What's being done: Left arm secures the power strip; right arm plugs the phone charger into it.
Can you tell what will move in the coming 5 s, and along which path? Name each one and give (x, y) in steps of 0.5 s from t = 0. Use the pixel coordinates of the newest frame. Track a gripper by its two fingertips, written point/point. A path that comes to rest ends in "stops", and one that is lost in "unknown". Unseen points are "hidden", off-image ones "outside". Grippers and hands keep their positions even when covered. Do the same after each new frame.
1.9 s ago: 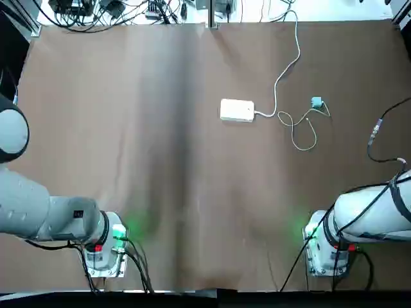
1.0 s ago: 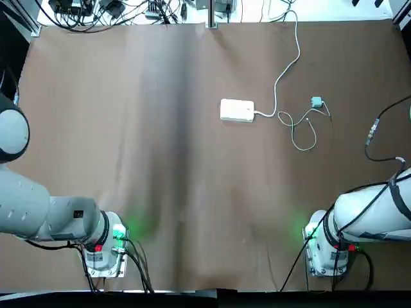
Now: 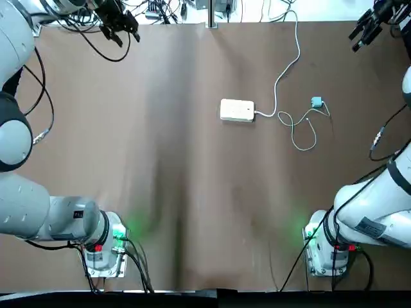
left gripper: (121, 46)/(138, 41) (145, 63)/(157, 56) (172, 77)/(177, 74) (193, 91)/(194, 89) (209, 104)/(210, 102) (222, 106)/(223, 104) (226, 110)/(227, 108) stops
right gripper: (354, 51)/(351, 38) (341, 79)/(333, 64) (332, 96)/(326, 78) (325, 106)/(319, 88) (321, 107)/(316, 89) (318, 109)/(313, 93) (317, 109)/(312, 94) (317, 109)/(313, 95) (317, 108)/(313, 96) (317, 108)/(313, 96) (318, 105)/(315, 93)

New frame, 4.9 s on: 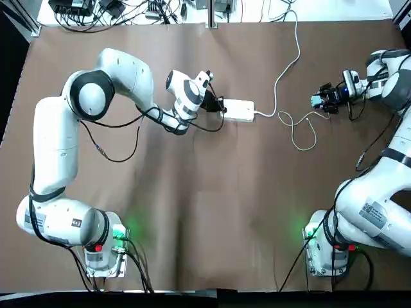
light blue phone charger: (316, 101) (321, 93) (336, 66) (342, 40) (331, 27) (321, 27) (309, 40) (291, 62) (274, 85) (261, 95) (255, 91)
right gripper: (317, 107)/(313, 95) (322, 99)/(318, 87) (337, 71)/(334, 62) (341, 44)/(341, 37) (329, 28)/(334, 27) (317, 26)/(326, 28) (304, 37)/(315, 40) (286, 59)/(298, 61) (268, 80)/(280, 82) (255, 90)/(268, 93) (249, 88)/(261, 90)

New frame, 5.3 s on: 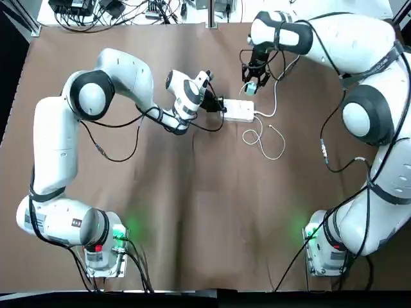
light blue phone charger: (251, 89) (243, 97) (241, 101) (242, 104) (243, 105) (243, 106) (242, 107) stops
right gripper: (245, 85)/(258, 88) (238, 93)/(250, 95) (236, 97)/(248, 99) (237, 100)/(248, 103) (238, 102)/(249, 105) (237, 103)/(249, 105) (237, 104)/(248, 106) stops

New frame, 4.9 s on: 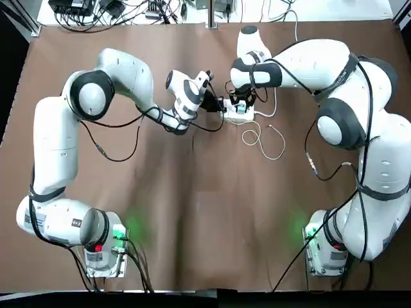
left gripper: (225, 112)/(226, 110) (225, 112)/(226, 110) (225, 111)/(226, 109) (225, 108)/(226, 106) (223, 102)/(224, 100) (216, 90)/(217, 88) (192, 73)/(194, 71) (157, 46)/(159, 44) (122, 23)/(124, 22) (86, 13)/(88, 11) (81, 10)/(84, 9)
right gripper: (235, 106)/(247, 108) (233, 105)/(249, 108) (240, 90)/(259, 94) (261, 52)/(281, 59) (280, 24)/(300, 33) outside outside outside (340, 1)/(366, 2) stops

